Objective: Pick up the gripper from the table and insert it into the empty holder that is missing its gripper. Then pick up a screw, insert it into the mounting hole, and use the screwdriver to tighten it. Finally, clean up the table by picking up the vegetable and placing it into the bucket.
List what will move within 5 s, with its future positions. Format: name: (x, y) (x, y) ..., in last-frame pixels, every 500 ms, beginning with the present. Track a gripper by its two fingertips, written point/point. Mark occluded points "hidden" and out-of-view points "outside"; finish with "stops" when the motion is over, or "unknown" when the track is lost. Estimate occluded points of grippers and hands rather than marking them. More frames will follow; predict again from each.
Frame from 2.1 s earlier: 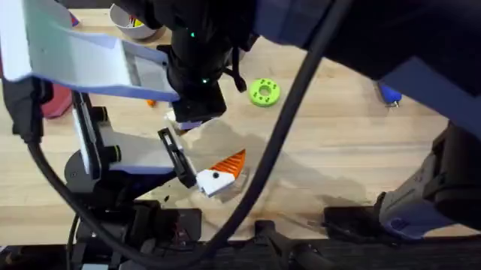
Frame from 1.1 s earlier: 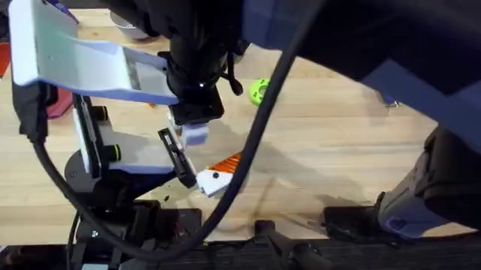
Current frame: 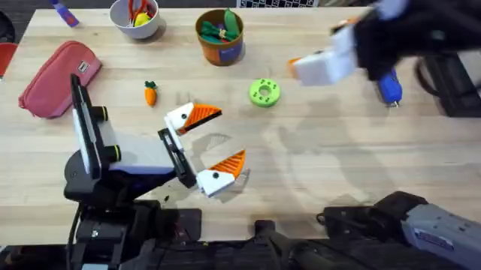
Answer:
blue electric screwdriver: (385, 74) (385, 74) (385, 74) (385, 74) (385, 74) (385, 74) (385, 74) (384, 74) (381, 72) (388, 40) (400, 1)
small black screw: (184, 116) (184, 116) (185, 117) (194, 135) stops
left gripper: (222, 112)/(245, 149) (222, 112)/(245, 149) (222, 113)/(244, 147) (232, 127)/(233, 130) stops
right gripper: (289, 65)/(359, 64) (315, 79)/(386, 83) (314, 83)/(384, 84) (328, 80)/(393, 80) (363, 62)/(417, 62) (384, 46)/(432, 46) (367, 61)/(406, 60) (369, 66)/(396, 66) (371, 65)/(392, 66) (367, 56)/(389, 59) outside

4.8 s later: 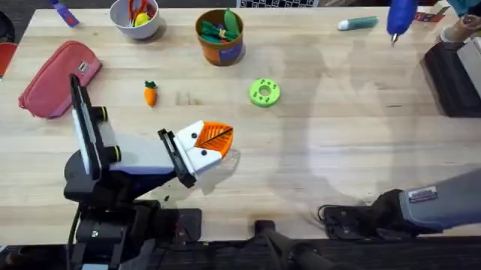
blue electric screwdriver: (404, 2) (393, 0) (342, 2) (282, 5) (231, 11) (214, 29) (177, 55) (172, 59) (170, 61) (169, 63) (167, 65)
right gripper: outside outside outside outside outside (203, 11)/(207, 4) (162, 52)/(173, 25) (159, 71)/(168, 37) (159, 77)/(166, 43) (158, 79)/(165, 46) (157, 80)/(163, 48)

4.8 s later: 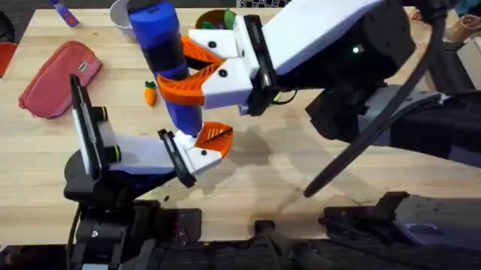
blue electric screwdriver: (168, 65) (166, 66) (164, 66) (164, 66) (156, 64) (186, 63) (244, 62) (302, 61) (328, 69) (331, 84) (333, 88)
small black screw: hidden hidden hidden hidden (194, 135) (194, 135) (194, 134) (193, 133) (193, 133) (193, 133) (185, 118)
left gripper: (232, 127)/(233, 130) (232, 127)/(233, 130) (232, 127)/(233, 130) (232, 127)/(233, 130) (231, 127)/(233, 129) (231, 127)/(232, 129) (231, 127)/(233, 129) (231, 127)/(233, 130) (232, 127)/(233, 130) (232, 127)/(233, 130) (223, 114)/(243, 145)
right gripper: (157, 80)/(164, 48) (156, 81)/(162, 49) (154, 81)/(161, 50) (154, 81)/(161, 51) (147, 81)/(152, 50) (174, 78)/(180, 48) (228, 73)/(237, 46) (281, 69)/(293, 44) (307, 79)/(317, 54) (314, 99)/(318, 73) (307, 93)/(319, 65)

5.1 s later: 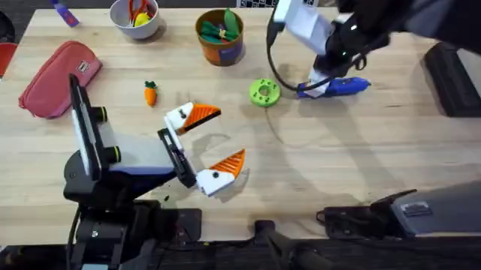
orange toy carrot: (150, 94) (150, 94) (150, 94) (150, 94) (150, 94) (150, 94) (151, 95) (144, 55) (148, 12) (199, 9) (214, 26)
small black screw: (183, 114) (133, 96) hidden hidden hidden hidden hidden hidden (153, 80) stops
left gripper: (221, 111)/(245, 149) (174, 84)/(213, 103) (101, 46)/(174, 49) (108, 68)/(167, 66) (115, 90)/(159, 83) (139, 93)/(160, 92) (148, 93)/(160, 93) (140, 51)/(152, 52) (143, 7)/(156, 8) (195, 5)/(208, 7) (209, 22)/(222, 24)
right gripper: (304, 90)/(319, 62) (306, 44)/(360, 42) (307, 32)/(368, 30) stops

